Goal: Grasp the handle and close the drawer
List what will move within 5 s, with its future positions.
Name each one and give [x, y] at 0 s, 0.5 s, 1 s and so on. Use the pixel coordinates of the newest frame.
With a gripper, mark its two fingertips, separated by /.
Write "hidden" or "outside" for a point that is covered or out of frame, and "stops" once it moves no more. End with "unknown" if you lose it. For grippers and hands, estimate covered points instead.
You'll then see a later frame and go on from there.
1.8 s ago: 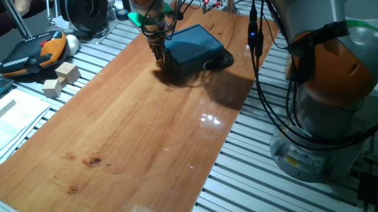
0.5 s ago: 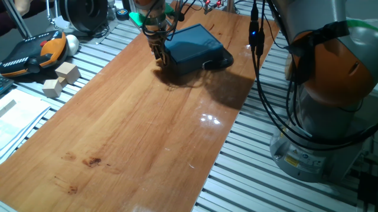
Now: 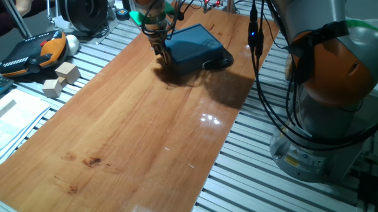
gripper: [158, 54]/[166, 65] [158, 55]/[166, 65] [160, 58]/[165, 64] [160, 58]/[165, 64] [161, 58]/[166, 63] [162, 58]/[167, 64] [159, 55]/[168, 65] [156, 54]/[165, 66] [151, 55]/[160, 64] [146, 60]/[150, 63] [149, 60]/[149, 60]

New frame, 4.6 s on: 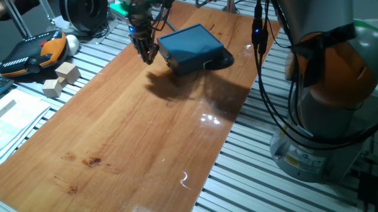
gripper: [146, 60]/[149, 62] [150, 60]/[150, 60] [152, 62]/[152, 62] [152, 61]/[152, 61] [152, 62]/[152, 62] [150, 58]/[150, 58] [148, 50]/[148, 50] [149, 46]/[150, 46] [150, 46]/[150, 46] [149, 47]/[149, 47] [148, 49]/[148, 49]

